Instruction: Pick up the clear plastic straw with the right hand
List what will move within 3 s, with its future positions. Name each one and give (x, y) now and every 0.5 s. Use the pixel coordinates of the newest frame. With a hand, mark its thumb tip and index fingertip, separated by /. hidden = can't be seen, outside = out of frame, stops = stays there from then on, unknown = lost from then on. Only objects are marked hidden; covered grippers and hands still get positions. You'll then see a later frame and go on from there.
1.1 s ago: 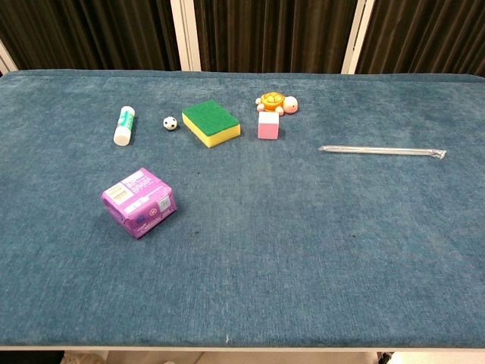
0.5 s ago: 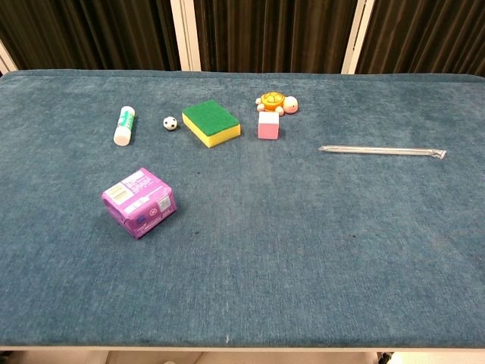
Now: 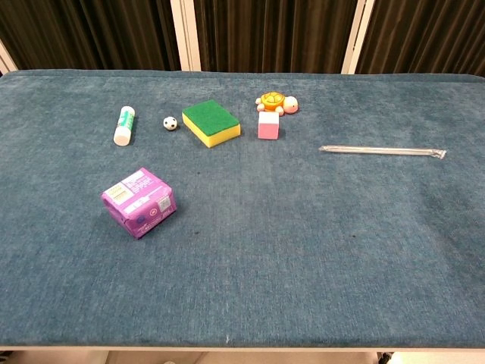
clear wrapped plastic straw: (383, 151) (383, 151) (383, 151) (381, 149) (375, 137) (340, 96) (267, 47)
right robot hand: outside (449, 140)/(429, 110) (417, 156)/(407, 136) (406, 155)/(402, 142) (393, 141)/(392, 137) (361, 101)/(359, 96) (296, 58)/(291, 50)

